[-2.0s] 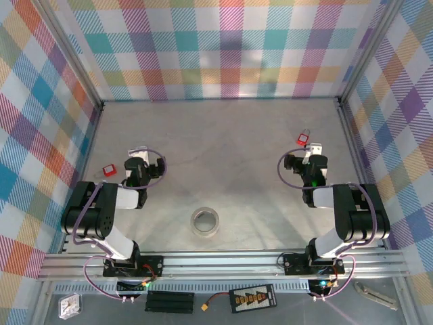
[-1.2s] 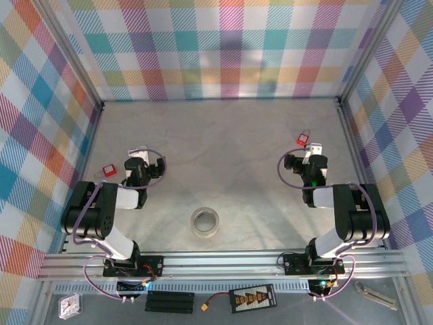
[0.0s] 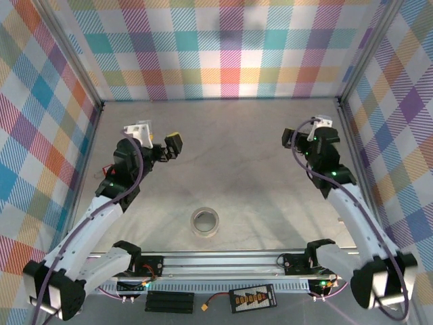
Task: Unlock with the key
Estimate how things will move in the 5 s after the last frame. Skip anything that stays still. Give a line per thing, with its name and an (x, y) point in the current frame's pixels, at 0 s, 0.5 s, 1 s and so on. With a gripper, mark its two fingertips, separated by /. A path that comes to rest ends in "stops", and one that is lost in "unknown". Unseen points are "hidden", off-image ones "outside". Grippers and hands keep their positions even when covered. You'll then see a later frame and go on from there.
small metal keys on a ring: (345, 221) (345, 221) (345, 221) (345, 221) (345, 221) (344, 220) hidden (283, 144) (252, 146) (241, 152) (237, 158)
robot's left gripper: (153, 135)/(177, 135) (175, 157)/(196, 157) (181, 161)/(202, 161) (181, 161)/(202, 162) (182, 163)/(203, 163) (182, 163)/(202, 163) (186, 166)/(205, 165) (212, 170)/(225, 163) (225, 167)/(230, 149) (232, 164)/(231, 144) (234, 162)/(233, 146)
robot's right gripper: (289, 131)/(315, 136) (325, 174)/(347, 190) (358, 201)/(369, 217) (356, 212)/(364, 223) (353, 216)/(359, 225) (353, 220)/(354, 221) (347, 205)/(347, 205) (296, 149)/(297, 149) (253, 141)/(253, 141) (236, 150)/(236, 150) (235, 157)/(236, 157)

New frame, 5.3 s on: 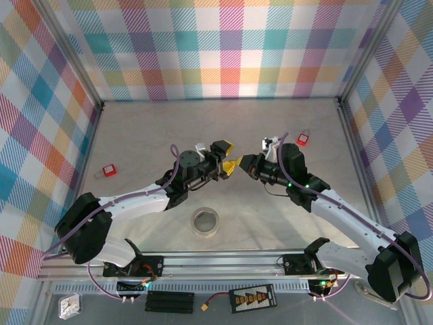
small metal keys on a ring: (234, 162) (234, 161) (234, 161) (234, 161) (232, 159) (228, 155) (228, 154) (231, 154) (232, 154) (233, 155) (237, 158)
robot's left gripper: (235, 161)/(234, 146) (236, 159)/(235, 149) (235, 156)/(235, 151) (233, 154)/(233, 152) (229, 154)/(229, 154) (224, 142)/(224, 142) (229, 140)/(229, 140) (231, 142)/(231, 142) (230, 142)/(231, 142) (230, 143)/(231, 142) (161, 136)/(178, 120)
robot's right gripper: (237, 162)/(237, 162) (237, 160)/(237, 160) (237, 162)/(237, 162) (237, 164)/(238, 164) (237, 163)/(237, 163) (229, 149)/(232, 155) (228, 151)/(230, 155) (230, 150)/(232, 153) (230, 150)/(230, 151) (231, 151)/(231, 151) (238, 157)/(238, 157)

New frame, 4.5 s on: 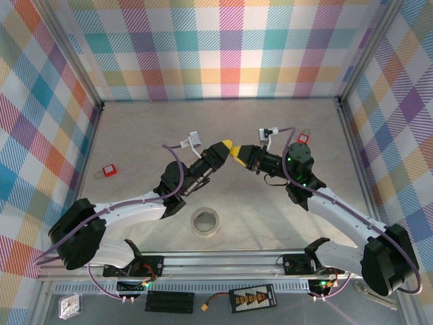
small metal keys on a ring: (233, 155) (237, 158) (239, 162) (238, 166) (239, 169) (242, 170) (244, 173) (247, 176) (250, 178) stops
red padlock: (106, 171) hidden (106, 171) (106, 171) (106, 171) (108, 169) (133, 165) (162, 169) (179, 173) stops
robot's left gripper: (230, 143)/(231, 142) (160, 136)/(176, 120) (111, 168)/(134, 153) (97, 171)/(117, 160) (100, 173)/(118, 163) (104, 169)/(119, 161) (130, 167)/(143, 161) (167, 168)/(180, 168) (166, 157)/(186, 156) (174, 160)/(188, 171) (181, 168)/(187, 182)
robot's right gripper: (231, 151)/(231, 152) (238, 157)/(238, 157) (239, 162)/(240, 162) (239, 167)/(239, 167) (239, 170)/(240, 170) (242, 171)/(243, 171) (244, 174)/(245, 174) (248, 177)/(249, 178) (252, 179)/(252, 179) stops

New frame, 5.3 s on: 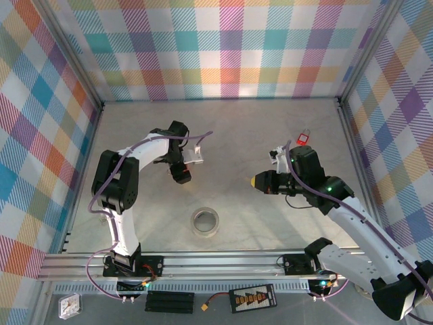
small metal keys on a ring: (251, 181) (249, 182) (248, 182) (249, 181) (248, 177) (245, 176) (242, 181) (238, 187) (237, 189) (237, 191) (237, 193)
red padlock: (179, 173) (179, 171) (179, 171) (179, 171) (186, 169) (196, 170) (205, 178) (214, 186) (216, 188) stops
robot's left gripper: (181, 164)/(186, 179) (178, 159)/(183, 174) (178, 163)/(183, 177) (180, 168)/(183, 176) (182, 172)/(185, 178) (209, 171)/(210, 181) (218, 181)/(218, 191) (220, 183)/(220, 193) stops
robot's right gripper: (252, 182)/(253, 182) (250, 183)/(250, 183) (250, 183)/(250, 183) (250, 182)/(250, 182) (252, 178)/(253, 178) (241, 177)/(241, 177) (238, 186)/(238, 186) (237, 187)/(237, 188) (236, 188)/(236, 188) (235, 190)/(235, 190) (234, 193)/(234, 193)

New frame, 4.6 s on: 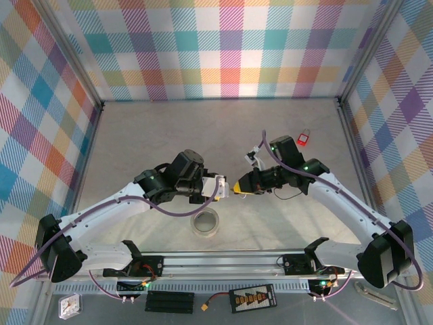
small metal keys on a ring: (237, 192) (237, 194) (237, 196) (240, 200) (243, 204) (244, 206) (244, 206) (243, 201) (243, 194) (242, 182) (242, 178)
red padlock: (216, 189) (218, 191) (220, 193) (223, 198) (225, 203) (226, 205) (227, 208) (229, 206) (231, 202) (231, 190) (231, 187)
robot's left gripper: (220, 183)/(219, 193) (219, 187)/(219, 197) (221, 189)/(221, 199) (224, 193)/(223, 203) (228, 197)/(227, 207) (227, 200)/(226, 210) (229, 203)/(229, 213) (232, 203)/(232, 212) (233, 196)/(234, 205) (232, 184)/(235, 193) (232, 184)/(235, 193)
robot's right gripper: (235, 190)/(235, 190) (234, 193)/(234, 193) (235, 193)/(235, 193) (236, 199)/(237, 199) (241, 201)/(241, 201) (239, 204)/(239, 204) (239, 203)/(239, 203) (239, 197)/(239, 197) (238, 187)/(238, 187) (236, 175)/(236, 174) (236, 172)/(236, 172)

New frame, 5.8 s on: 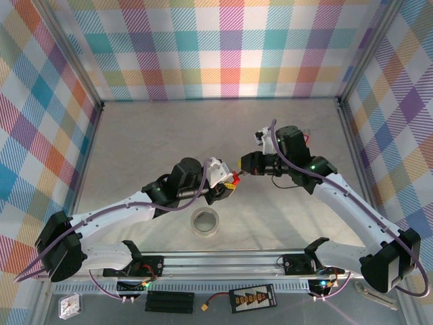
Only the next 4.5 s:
small metal keys on a ring: (242, 173) (243, 174) (244, 175) (244, 175) (245, 177) (245, 181) (246, 183) (248, 186) (249, 188) (248, 173)
red padlock: (230, 181) (231, 181) (231, 180) (233, 180) (233, 182) (228, 184) (206, 183) (185, 183) (183, 188) (183, 188)
robot's left gripper: (230, 176)/(234, 184) (232, 176)/(236, 184) (233, 175)/(237, 183) (233, 177)/(238, 184) (234, 179)/(238, 187) (231, 179)/(235, 187) (207, 170)/(211, 177) (184, 181)/(188, 187) (184, 171)/(195, 189) (221, 159)/(233, 165)
robot's right gripper: (237, 165)/(238, 165) (239, 164)/(239, 164) (236, 171)/(238, 171) (237, 171)/(237, 171) (237, 174)/(238, 174) (238, 176)/(239, 177) (242, 180)/(243, 180) (243, 184)/(243, 184) (243, 185)/(244, 185) (242, 167)/(242, 167)

